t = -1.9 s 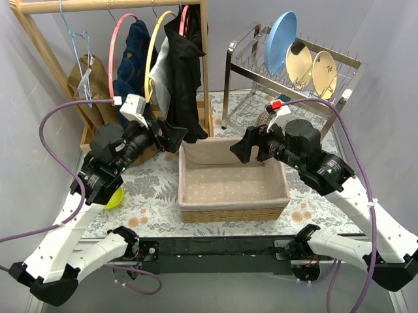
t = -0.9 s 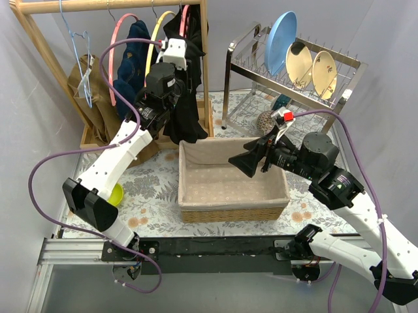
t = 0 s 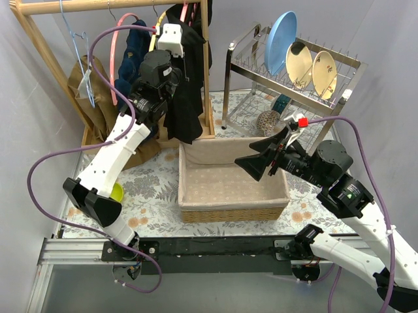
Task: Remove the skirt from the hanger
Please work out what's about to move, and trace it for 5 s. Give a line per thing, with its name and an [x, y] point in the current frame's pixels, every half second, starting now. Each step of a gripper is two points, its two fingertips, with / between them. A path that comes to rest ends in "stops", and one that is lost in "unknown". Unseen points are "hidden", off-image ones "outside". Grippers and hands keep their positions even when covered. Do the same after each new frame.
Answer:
black pleated skirt: [186, 72] [178, 81] [167, 94] [189, 118] [208, 138] [208, 138] [207, 136] [206, 132] [206, 129] [214, 128] [216, 128]
pink wavy hanger: [185, 36] [176, 41] [170, 52] [203, 80] [230, 104] [230, 105] [234, 102] [242, 98] [243, 99] [258, 95] [261, 95]
robot's left gripper: [180, 59]/[182, 59] [169, 71]/[171, 72] [150, 94]/[152, 95] [188, 131]/[189, 132] [193, 135]/[194, 137] [194, 137]/[195, 138] [183, 126]/[194, 146] [170, 131]/[181, 143] [167, 131]/[169, 132] [159, 133]/[159, 133] [148, 117]/[148, 117]
robot's right gripper: [235, 158]/[249, 144] [234, 156]/[247, 144] [234, 131]/[246, 118] [217, 98]/[228, 81] [228, 88]/[240, 74] [220, 82]/[232, 72] [224, 73]/[224, 73] [232, 64]/[232, 64] [239, 64]/[239, 64] [272, 54]/[272, 54] [270, 59]/[270, 59]

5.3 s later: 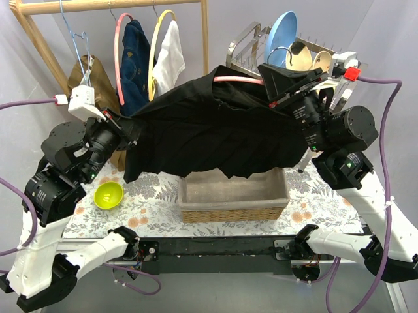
black pleated skirt: [216, 127] [224, 136] [222, 152] [218, 154] [223, 144] [232, 133] [223, 126] [216, 129] [214, 147] [211, 153] [210, 153]
pink wavy hanger: [256, 96] [254, 102] [232, 118] [233, 119] [241, 116] [252, 109] [243, 101] [231, 102] [226, 119] stops
robot's left gripper: [140, 118]/[140, 118] [142, 116]/[164, 124] [190, 96]/[205, 110] [200, 110]/[200, 111] [177, 111]/[183, 113] [169, 114]/[187, 124] [176, 123]/[190, 134] [148, 85]/[172, 104] [206, 89]/[213, 101] [209, 98]/[215, 116] [211, 105]/[214, 110]
robot's right gripper: [265, 61]/[265, 61] [262, 68]/[262, 68] [228, 90]/[228, 90] [227, 88]/[227, 88] [249, 81]/[249, 81] [249, 81]/[249, 81] [254, 65]/[254, 65] [229, 73]/[229, 73] [213, 94]/[213, 94] [211, 96]/[211, 96] [210, 95]/[210, 95]

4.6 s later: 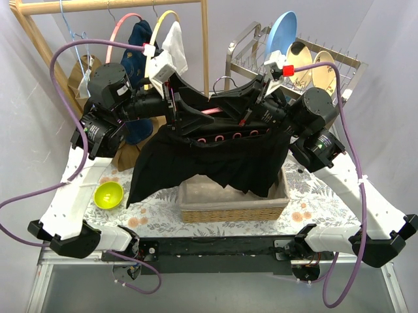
black pleated skirt: [210, 153] [210, 153] [194, 146] [189, 149] [185, 151] [182, 151] [183, 150] [198, 174] [222, 171] [233, 161] [228, 172]
pink wavy hanger: [226, 121] [225, 119] [209, 115] [200, 116] [191, 117] [181, 105] [184, 71] [183, 54] [159, 62] [140, 70] [137, 76]
robot's left gripper: [209, 99]/[214, 116] [213, 109]/[213, 109] [195, 108]/[196, 109] [166, 105]/[167, 107] [171, 118]/[171, 120] [153, 101]/[155, 102] [146, 61]/[147, 62] [162, 34]/[163, 34] [134, 44]/[136, 45] [118, 59]/[119, 59] [117, 65]/[119, 65]
robot's right gripper: [211, 96]/[211, 96] [209, 95]/[209, 95] [240, 114]/[258, 95] [242, 130]/[264, 113] [246, 128]/[262, 112] [254, 117]/[254, 117] [240, 146]/[240, 146] [244, 157]/[244, 157] [265, 124]/[265, 124] [263, 80]/[263, 80] [240, 155]/[240, 155]

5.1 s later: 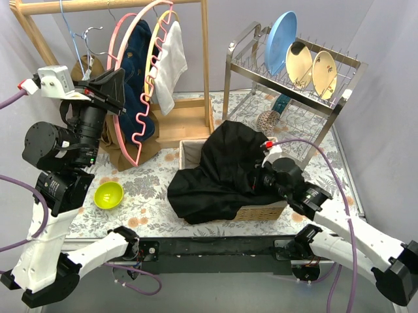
black pleated skirt: [225, 177] [225, 183] [226, 186] [228, 183] [233, 177] stops
pink wavy hanger: [137, 77] [146, 84] [153, 89] [157, 91] [161, 86] [172, 74] [183, 55] [184, 43] [180, 37] [185, 39] [187, 40]
robot's left gripper: [118, 67]/[120, 67] [126, 74]/[127, 74] [140, 76]/[142, 76] [147, 77]/[149, 77] [153, 70]/[155, 70] [170, 57]/[172, 58] [179, 37]/[180, 37] [184, 24]/[185, 25] [177, 13]/[179, 13] [181, 26]/[188, 27] [171, 35]/[198, 40]
robot's right gripper: [242, 177]/[242, 177] [231, 155]/[246, 148] [221, 194]/[227, 177] [224, 159]/[224, 159] [238, 175]/[245, 172] [234, 158]/[254, 151] [235, 160]/[252, 151] [238, 161]/[254, 150] stops

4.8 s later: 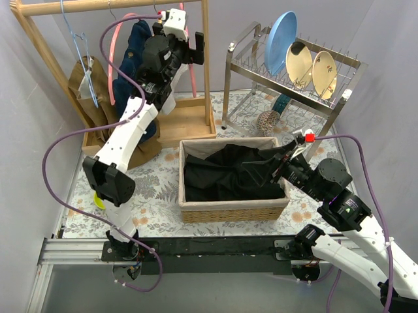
yellow wavy hanger: [161, 51] [162, 51] [163, 49] [163, 51] [160, 49] [160, 49] [161, 52] [160, 49] [158, 45] [151, 50] [141, 61]
white skirt: [170, 68] [171, 67] [172, 62] [171, 69] [170, 67] [170, 66] [170, 70] [169, 69] [168, 67] [162, 73] [155, 84]
robot's left gripper: [178, 35]/[203, 41] [140, 30]/[166, 32] [156, 64]/[171, 64] [152, 67]/[169, 67] [143, 51]/[160, 51] [134, 58]/[150, 58] [152, 65]/[154, 65] [153, 61]/[155, 61] [150, 53]/[152, 54] [143, 55]/[144, 56] [128, 75]/[130, 75]
robot's right gripper: [242, 162]/[257, 151] [242, 166]/[258, 156] [245, 168]/[260, 158] [244, 169]/[258, 158] [243, 169]/[257, 158] [242, 170]/[256, 159] [242, 170]/[256, 159] [242, 169]/[255, 159] [242, 169]/[255, 158] [239, 168]/[253, 158] [209, 157]/[221, 145]

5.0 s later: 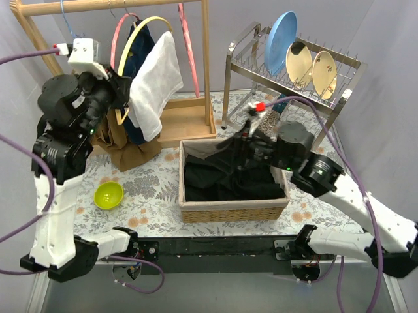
pink wavy hanger: [189, 44] [188, 44] [188, 44] [190, 44] [199, 46] [197, 42] [189, 41] [198, 45] [189, 41] stops
yellow wavy hanger: [140, 63] [140, 78] [139, 81] [138, 85] [144, 78] [144, 70] [142, 66] [139, 64] [125, 74] [115, 66] [109, 59]
white skirt: [154, 86] [160, 104] [158, 103] [164, 110] [176, 109] [180, 103] [182, 101] [183, 109] [336, 230] [269, 184] [210, 148]
robot's left gripper: [127, 77]/[129, 77] [123, 98]/[125, 98] [123, 103]/[125, 103] [116, 106]/[118, 106] [115, 100]/[117, 100] [109, 99]/[110, 99] [101, 100]/[103, 100] [94, 105]/[95, 105] [91, 107]/[93, 107] [74, 102]/[75, 102] [78, 94]/[80, 93]
robot's right gripper: [203, 158]/[215, 146] [148, 166]/[166, 144] [150, 143]/[150, 143] [173, 148]/[173, 148] [222, 145]/[222, 145] [228, 134]/[228, 134] [235, 130]/[235, 130] [239, 150]/[239, 150] [307, 159]/[307, 159] [243, 124]/[243, 124] [222, 145]/[222, 145]

